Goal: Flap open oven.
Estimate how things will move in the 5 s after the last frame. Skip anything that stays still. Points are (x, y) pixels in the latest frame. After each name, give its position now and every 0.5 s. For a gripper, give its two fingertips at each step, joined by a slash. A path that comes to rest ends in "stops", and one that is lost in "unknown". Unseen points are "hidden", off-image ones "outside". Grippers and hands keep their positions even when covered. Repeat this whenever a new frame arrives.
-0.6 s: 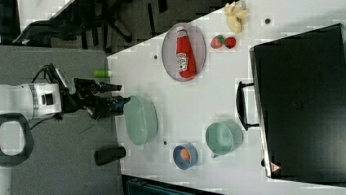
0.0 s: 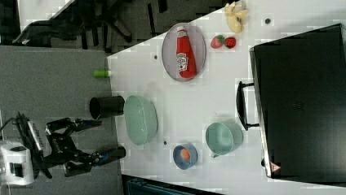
oven door with black handle: (256, 106) (256, 106) (256, 106) (256, 106) (256, 106) (256, 106) (255, 105) (252, 105) (250, 105) (247, 105) (244, 104)
black robot gripper: (102, 123)/(110, 155) (118, 129)/(124, 147) (136, 134)/(140, 140) (173, 126)/(177, 130) (209, 118)/(215, 121) (237, 118)/(242, 119) (248, 118)/(252, 117) (245, 115)/(250, 114) (243, 111)/(248, 111) (236, 110)/(240, 110) (228, 109)/(232, 109)

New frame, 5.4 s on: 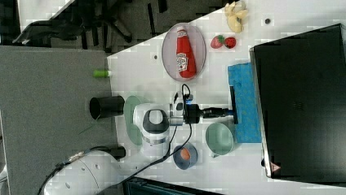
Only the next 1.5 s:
black robot gripper: (231, 112)/(234, 113) (216, 101)/(220, 101) (187, 97)/(191, 99) (136, 104)/(141, 109)

